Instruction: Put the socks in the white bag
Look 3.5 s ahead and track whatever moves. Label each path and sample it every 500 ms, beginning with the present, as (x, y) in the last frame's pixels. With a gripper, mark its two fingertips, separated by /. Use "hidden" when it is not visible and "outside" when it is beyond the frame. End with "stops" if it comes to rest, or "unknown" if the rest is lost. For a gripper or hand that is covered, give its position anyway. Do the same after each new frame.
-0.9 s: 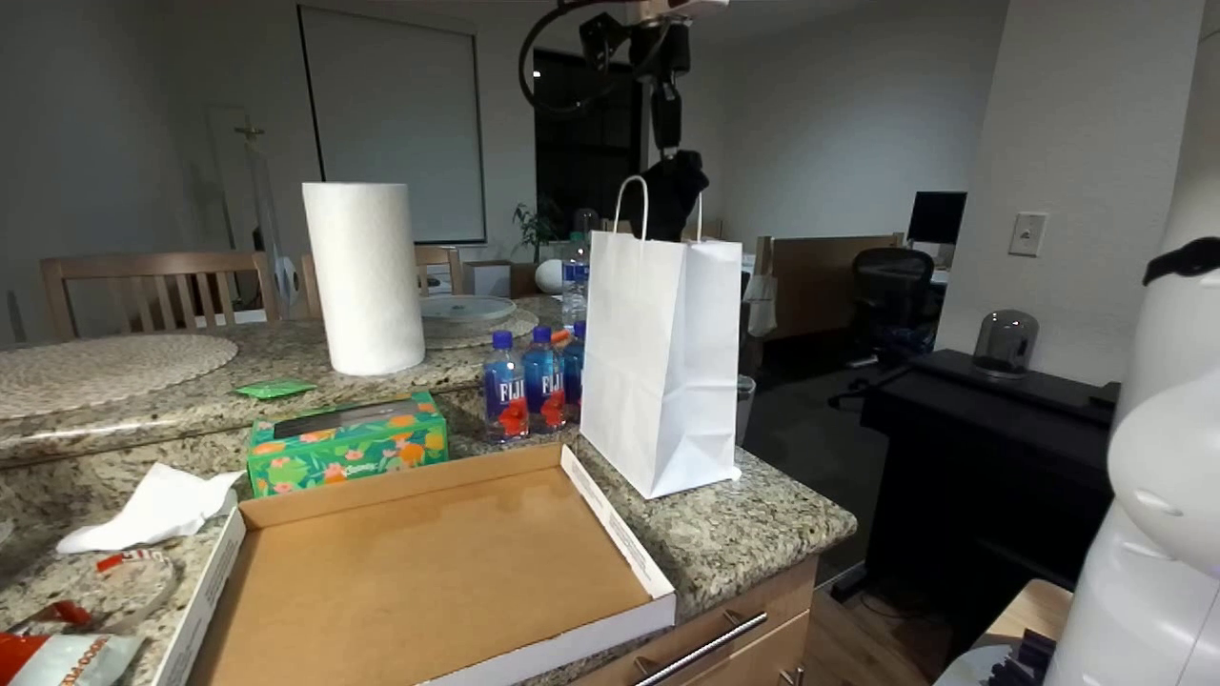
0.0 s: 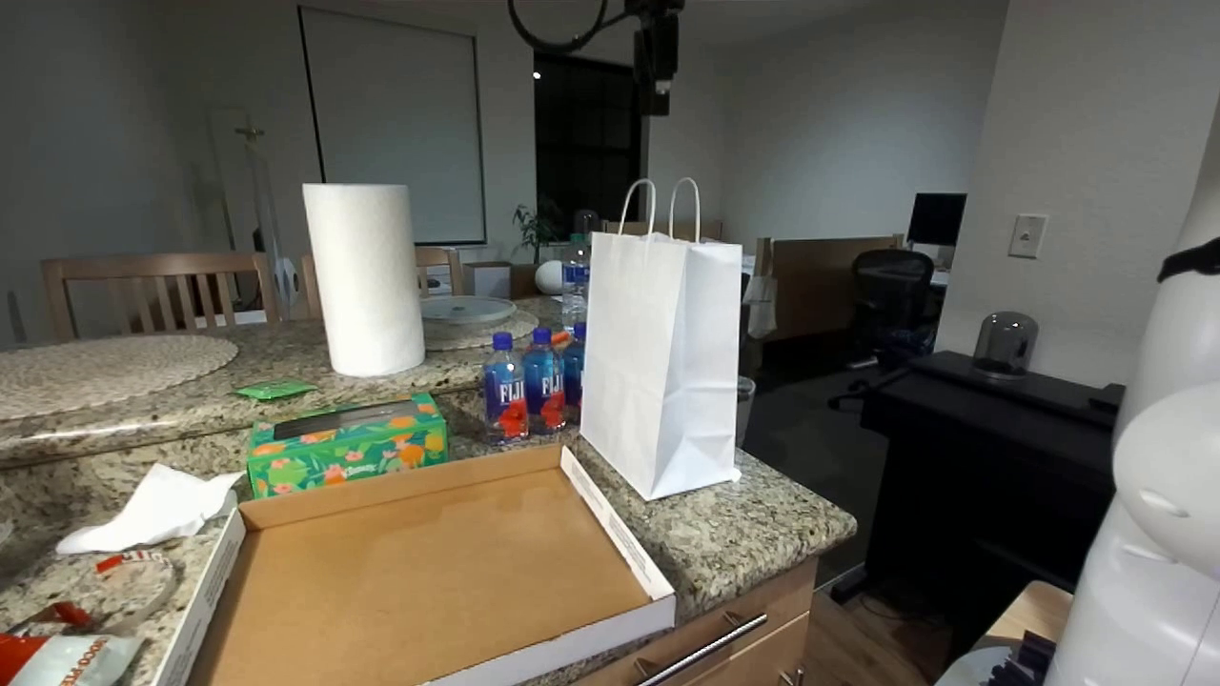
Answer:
gripper: (658, 113)/(647, 113) (598, 14)/(564, 16) (556, 11)/(498, 12) (560, 13)/(496, 12) outside outside outside outside

